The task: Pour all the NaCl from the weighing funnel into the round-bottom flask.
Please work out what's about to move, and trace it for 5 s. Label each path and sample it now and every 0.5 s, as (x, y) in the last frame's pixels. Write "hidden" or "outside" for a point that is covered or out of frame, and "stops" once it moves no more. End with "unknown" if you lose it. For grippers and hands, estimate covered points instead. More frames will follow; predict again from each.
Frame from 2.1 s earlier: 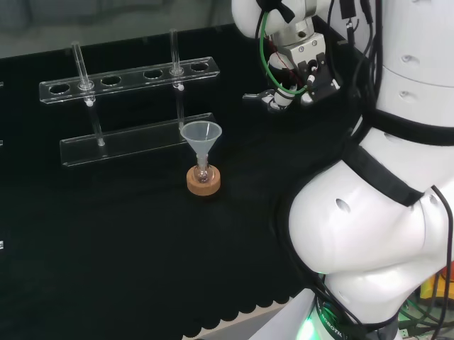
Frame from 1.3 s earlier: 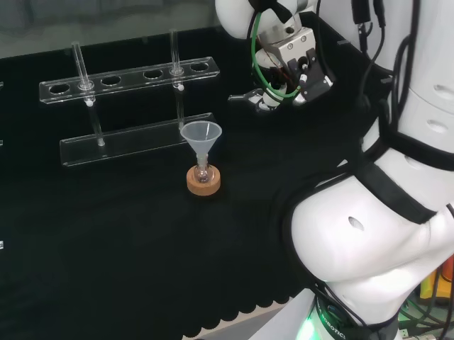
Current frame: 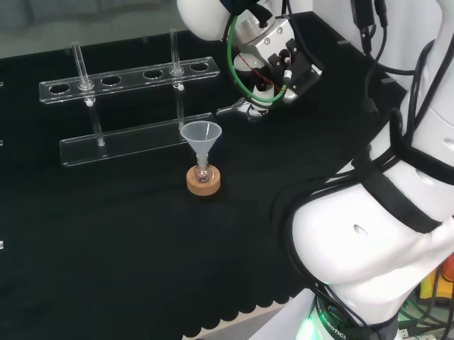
glass weighing funnel: (238, 106) (235, 109) (234, 112) (233, 112) (229, 111) (228, 110) (227, 110) (227, 109) (226, 108) (224, 93) (220, 98)
robot's hand: (256, 111) (253, 112) (253, 113) (252, 112) (247, 111) (246, 110) (247, 109) (246, 107) (244, 107) (246, 90) (241, 86)

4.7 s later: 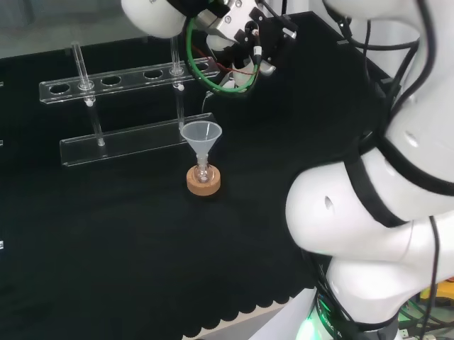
glass weighing funnel: (223, 83) (219, 108) (224, 110) (228, 112) (229, 112) (228, 113) (227, 113) hidden hidden hidden hidden
robot's hand: (246, 82) (234, 99) (239, 108) (249, 105) (249, 105) (247, 106) (244, 106) (243, 105) (241, 104) stops

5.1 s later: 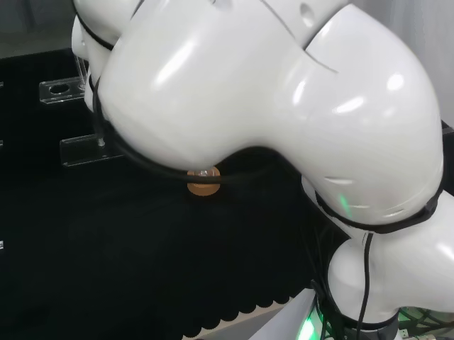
robot's hand: (240, 101) (238, 99) (236, 98) (234, 96) (231, 94) (232, 93) (236, 91) (239, 93) (241, 93) (245, 94) (250, 92)

